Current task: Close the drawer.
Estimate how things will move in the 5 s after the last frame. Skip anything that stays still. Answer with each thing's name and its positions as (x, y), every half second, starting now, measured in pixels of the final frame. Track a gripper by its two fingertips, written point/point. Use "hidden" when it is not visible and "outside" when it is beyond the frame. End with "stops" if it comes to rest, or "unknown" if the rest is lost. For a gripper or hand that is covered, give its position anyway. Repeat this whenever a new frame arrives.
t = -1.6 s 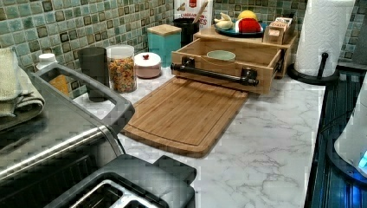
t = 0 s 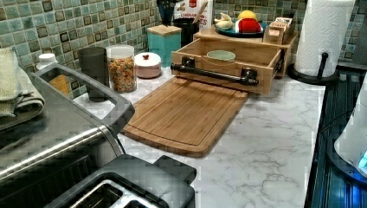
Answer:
wooden drawer with black handle: (224, 65) (224, 65) (224, 65) (224, 65) (224, 65) (226, 64) (227, 63) (233, 58) (239, 53) stops
light green bowl: (221, 58) (221, 58) (221, 58) (221, 58) (221, 58) (222, 57) (224, 56) (228, 52) hidden hidden hidden
black robot gripper: (166, 25)/(169, 25) (168, 40)/(171, 40) (172, 57)/(175, 56) (180, 75)/(184, 74) (187, 87)/(191, 87) (195, 83)/(199, 82) (203, 78)/(206, 78) (213, 71)/(216, 70) (223, 61)/(227, 61) stops

